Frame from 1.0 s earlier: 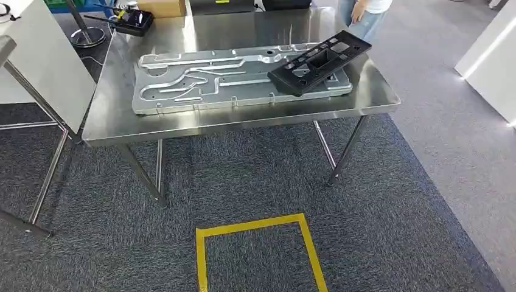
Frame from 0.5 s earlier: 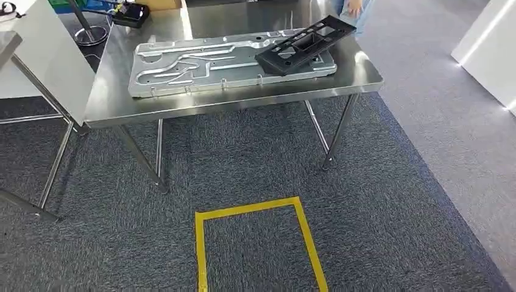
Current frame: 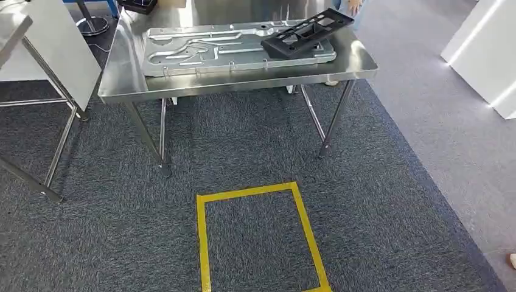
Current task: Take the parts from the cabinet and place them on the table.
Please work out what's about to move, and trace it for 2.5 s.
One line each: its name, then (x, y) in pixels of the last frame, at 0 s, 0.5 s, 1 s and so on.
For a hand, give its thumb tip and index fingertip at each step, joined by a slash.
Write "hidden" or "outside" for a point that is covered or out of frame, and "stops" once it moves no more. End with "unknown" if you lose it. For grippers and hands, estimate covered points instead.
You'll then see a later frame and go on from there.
person's hand: (349, 8)/(352, 14) (343, 2)/(345, 7) outside (362, 8)/(364, 14) outside outside

